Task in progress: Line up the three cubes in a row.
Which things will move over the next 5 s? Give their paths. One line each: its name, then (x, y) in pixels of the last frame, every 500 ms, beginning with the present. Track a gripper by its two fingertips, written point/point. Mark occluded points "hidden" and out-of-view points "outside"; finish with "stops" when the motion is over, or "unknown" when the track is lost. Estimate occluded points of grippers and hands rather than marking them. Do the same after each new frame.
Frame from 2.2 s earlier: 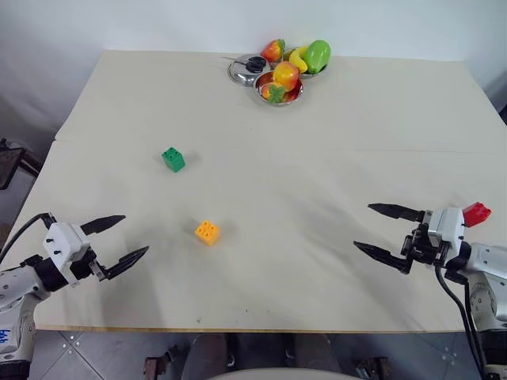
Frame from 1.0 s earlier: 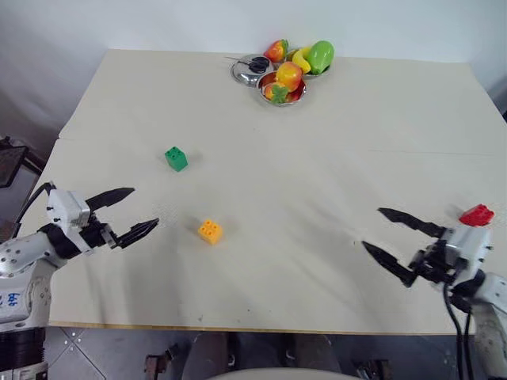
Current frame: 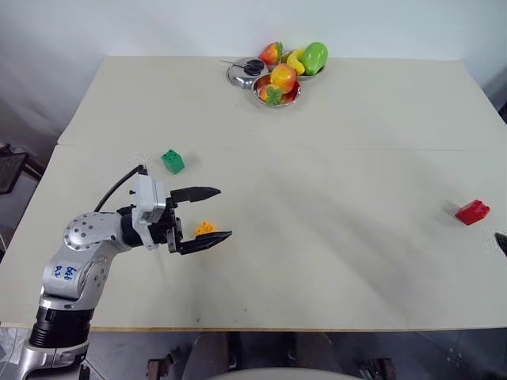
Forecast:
red toy block: (472, 212) (473, 212) (472, 210) (429, 203) (360, 203) (351, 212) (364, 212) (372, 213) (371, 214) (372, 214) (376, 215)
left gripper: (221, 192)/(232, 232) (216, 194)/(229, 235) (208, 196)/(223, 236) (204, 197)/(218, 237) (202, 200)/(216, 238) (202, 201)/(217, 240) (201, 199)/(215, 238) (197, 197)/(212, 234) (119, 209)/(147, 232) (73, 235)/(105, 248) (120, 184)/(148, 199)
right gripper: (495, 233)/(503, 275) (479, 209)/(487, 238) (481, 201)/(459, 218) (436, 194)/(424, 210) (362, 191)/(359, 211) (349, 200)/(350, 220) (361, 200)/(363, 224) (367, 199)/(373, 233) (371, 173)/(367, 214) (390, 198)/(372, 236) (403, 196)/(381, 232)

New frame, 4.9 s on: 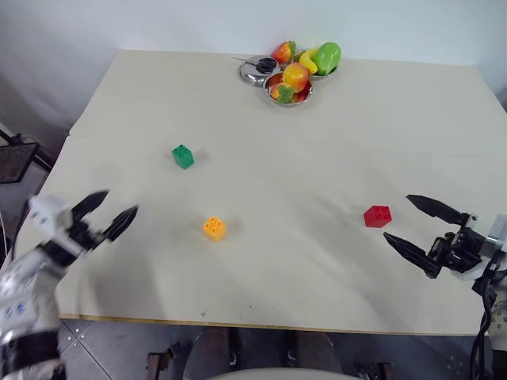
green toy block: (182, 157) (171, 158) (211, 158) (283, 184) (327, 209) (324, 208) stops
left gripper: (109, 190)/(139, 206) (162, 158)/(187, 171) (203, 156)/(213, 169) (275, 178)/(279, 193) (320, 200)/(322, 216) (318, 196)/(319, 215) (293, 170)/(291, 206) (186, 190)/(190, 225) (157, 218)/(170, 244) (183, 224)/(199, 241) (208, 220)/(219, 231)
right gripper: (406, 196)/(383, 233) (392, 192)/(371, 230) (396, 207)/(374, 243) (407, 212)/(382, 248) (413, 218)/(388, 254) (423, 231)/(398, 267) (425, 227)/(403, 261) (366, 218)/(358, 262) (350, 218)/(346, 265) (365, 222)/(358, 266) (380, 229)/(369, 269)

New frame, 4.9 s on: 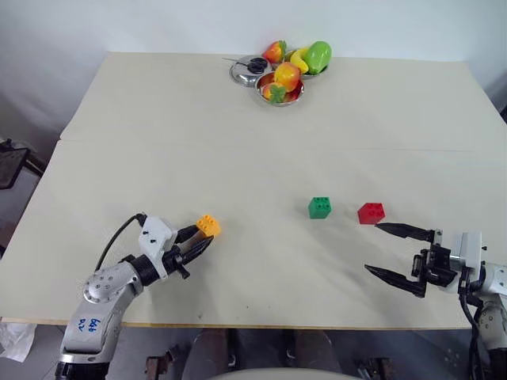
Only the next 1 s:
yellow toy block: (208, 226) (243, 203) (272, 205)
left gripper: (200, 226)/(214, 235) (237, 196)/(242, 215) (266, 198)/(268, 214)
right gripper: (375, 225)/(364, 265) (403, 244)/(388, 282) (401, 247)/(382, 284)

